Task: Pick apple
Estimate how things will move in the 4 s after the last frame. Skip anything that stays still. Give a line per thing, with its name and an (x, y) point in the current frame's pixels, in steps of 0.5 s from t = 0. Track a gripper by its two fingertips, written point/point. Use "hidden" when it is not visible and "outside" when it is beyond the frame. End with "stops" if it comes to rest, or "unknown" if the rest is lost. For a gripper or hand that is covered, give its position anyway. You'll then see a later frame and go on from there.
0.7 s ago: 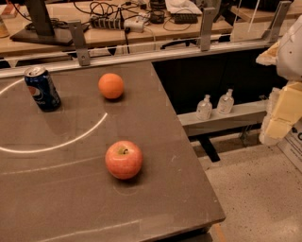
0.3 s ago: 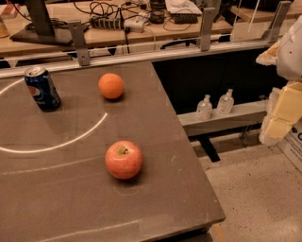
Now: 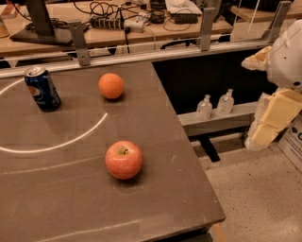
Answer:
red apple: (124, 160) (124, 160) (124, 160) (124, 160) (124, 160) (124, 160) (124, 160) (122, 161) (129, 150)
robot gripper: (243, 64)/(250, 146) (197, 84)/(199, 173) (160, 99)/(156, 190) (135, 110)/(126, 199) (125, 116)/(113, 202) (122, 126)/(113, 197) (120, 137)/(112, 192) (118, 138)/(112, 182) (124, 122)/(118, 174)

